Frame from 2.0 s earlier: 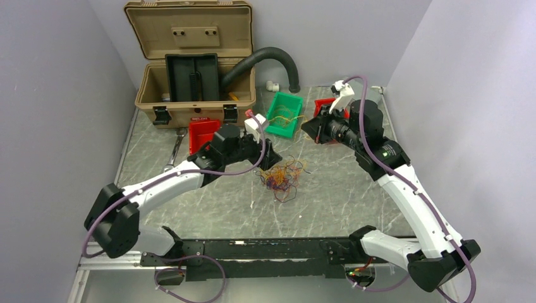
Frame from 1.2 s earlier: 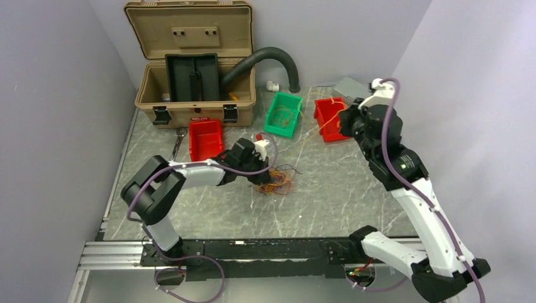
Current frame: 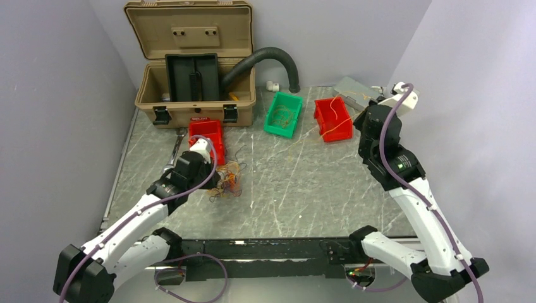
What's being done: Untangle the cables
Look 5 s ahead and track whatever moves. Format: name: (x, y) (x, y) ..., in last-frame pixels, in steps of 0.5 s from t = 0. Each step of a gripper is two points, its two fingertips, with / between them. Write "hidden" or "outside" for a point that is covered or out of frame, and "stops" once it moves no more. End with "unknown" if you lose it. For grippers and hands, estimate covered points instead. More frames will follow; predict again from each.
thin yellow-orange cable: (325, 126) (326, 113) (335, 97) (334, 106) (333, 118) stops
tangle of orange, yellow and purple cables: (226, 180) (229, 184) (233, 186) (233, 186) (234, 187) (234, 187) (234, 187) (234, 187) (238, 186) (247, 188) (250, 190)
robot's left gripper: (220, 177)/(220, 177) (225, 179)/(225, 179) (228, 181)/(228, 181) (229, 182)/(229, 182) (230, 183)/(230, 183) (232, 181)/(232, 181) (232, 179)/(232, 179) (232, 179)/(232, 179) (237, 180)/(237, 180) (248, 179)/(248, 179) (250, 182)/(250, 182)
robot's right gripper: (369, 107)/(369, 107) (357, 94)/(357, 94) (369, 74)/(369, 74) (377, 70)/(378, 70) (363, 98)/(364, 98) (343, 115)/(344, 115) (336, 123)/(336, 124) (334, 110)/(345, 112) (317, 128)/(334, 130) (288, 176)/(302, 172) (284, 176)/(297, 171)

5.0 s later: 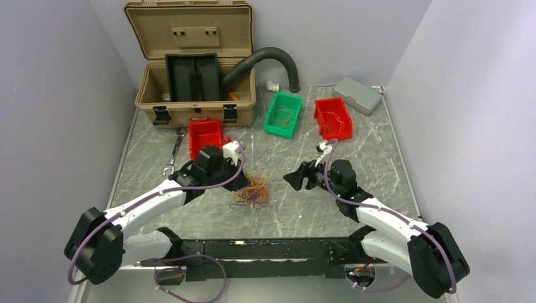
tangle of orange, yellow and purple cables: (250, 190) (253, 190) (252, 188) (254, 186) (263, 184) (273, 177) (281, 171) (275, 171) (281, 177) stops
robot's left gripper: (249, 183)/(249, 183) (252, 184)/(252, 184) (251, 180)/(251, 180) (250, 180)/(250, 180) (245, 175)/(245, 175) (213, 171)/(227, 171) (223, 173)/(223, 173) (195, 172)/(195, 172) (229, 171)/(229, 171) (233, 164)/(233, 164) (229, 159)/(229, 159)
robot's right gripper: (284, 176)/(297, 170) (272, 193)/(284, 184) (253, 211)/(264, 201) (259, 195)/(265, 192) (286, 186)/(286, 185) (325, 159)/(326, 159) (337, 148)/(337, 148) (375, 161)/(375, 162) (323, 159)/(342, 162) (286, 179)/(303, 175) (285, 184)/(300, 181)

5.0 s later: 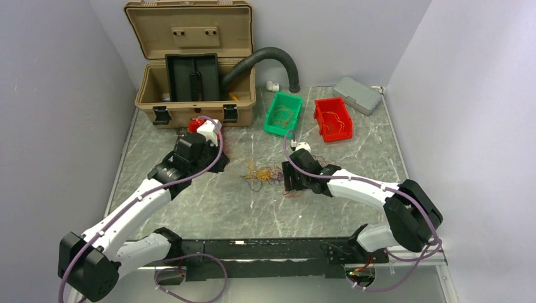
robot's left gripper: (229, 159)/(229, 159) (229, 163)/(243, 166) (214, 150)/(235, 151) (250, 161)/(261, 165) (273, 181)/(281, 184) (279, 188)/(286, 190) (284, 192)/(284, 192) (284, 190)/(284, 190) (283, 189)/(283, 189) (277, 188)/(277, 188) (261, 186)/(261, 186)
robot's right gripper: (285, 184)/(300, 181) (282, 188)/(284, 187) (291, 180)/(307, 179) (296, 183)/(307, 182) (297, 185)/(304, 184) (295, 186)/(302, 185) (294, 182)/(307, 182) (296, 185)/(303, 185) (300, 188)/(300, 188) (323, 182)/(323, 182) (357, 174)/(358, 174)

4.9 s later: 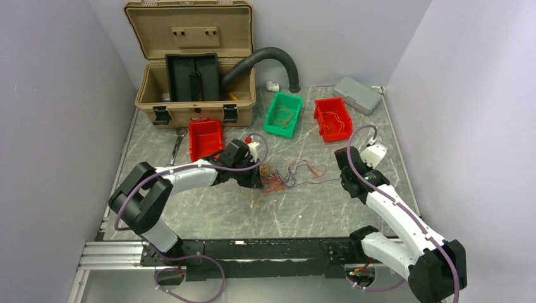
tangle of orange, yellow and purple cables: (276, 178) (267, 176) (268, 176) (271, 176) (277, 173) (279, 176) (278, 182) (279, 187) (276, 187) (272, 187) (262, 180)
robot's left gripper: (263, 187)/(263, 187) (243, 182)/(243, 182) (241, 179)/(241, 179) (242, 170)/(255, 175) (272, 141)/(288, 153) (267, 181)/(274, 184) (247, 174)/(247, 174) (243, 171)/(257, 176) (256, 182)/(267, 188) (262, 185)/(264, 186) (247, 169)/(247, 169)
robot's right gripper: (355, 173)/(355, 173) (379, 174)/(379, 174) (373, 174)/(374, 175) (342, 138)/(343, 138) (329, 100)/(329, 100) (391, 75)/(391, 75) (390, 121)/(392, 122) (316, 165)/(334, 166) (276, 207)/(288, 201) (273, 213)/(283, 208) (293, 213)/(293, 213)

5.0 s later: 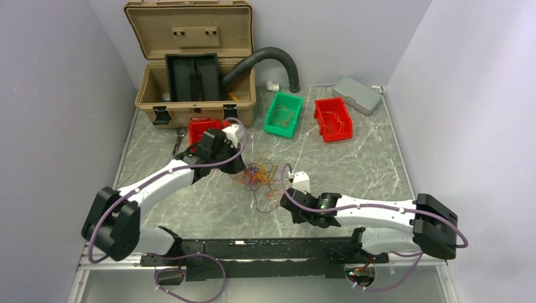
tangle of orange, yellow and purple cables: (261, 179) (247, 178) (247, 180) (247, 180) (247, 180) (249, 179) (259, 177) (287, 177) (278, 173) (276, 164) (271, 158)
robot's left gripper: (246, 168)/(246, 168) (228, 162)/(228, 162) (231, 166)/(238, 167) (227, 166)/(243, 168) (226, 175)/(243, 176) (223, 170)/(241, 172) (226, 159)/(244, 163) (241, 151)/(260, 159) (267, 151)/(282, 161) (263, 170)/(269, 171) (250, 169)/(250, 169)
robot's right gripper: (295, 212)/(295, 212) (320, 191)/(320, 191) (289, 190)/(307, 188) (269, 184)/(285, 182) (259, 177)/(270, 177) (265, 176)/(265, 176) (272, 137)/(273, 137) (283, 130)/(283, 130) (283, 124)/(283, 124) (320, 85)/(320, 85) (372, 84)/(373, 84)

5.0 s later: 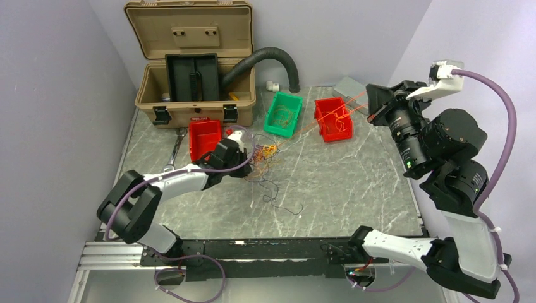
tangle of orange, yellow and purple cables: (271, 157) (268, 166) (266, 176) (267, 177) (265, 175) (265, 171) (261, 177) (257, 180) (258, 183) stops
robot's left gripper: (251, 169)/(251, 169) (236, 172)/(236, 172) (237, 174)/(237, 174) (239, 175)/(239, 175) (244, 168)/(244, 168) (233, 168)/(233, 168) (210, 170)/(210, 170) (208, 168)/(208, 168) (212, 166)/(212, 166) stops
robot's right gripper: (372, 84)/(372, 84) (357, 131)/(358, 131) (326, 175)/(343, 177) (284, 173)/(299, 168) (262, 167)/(275, 160) (280, 155)/(281, 155) (342, 160)/(342, 160) (360, 161)/(361, 161) (328, 146)/(351, 153) (310, 157)/(331, 163) (307, 168)/(319, 176)

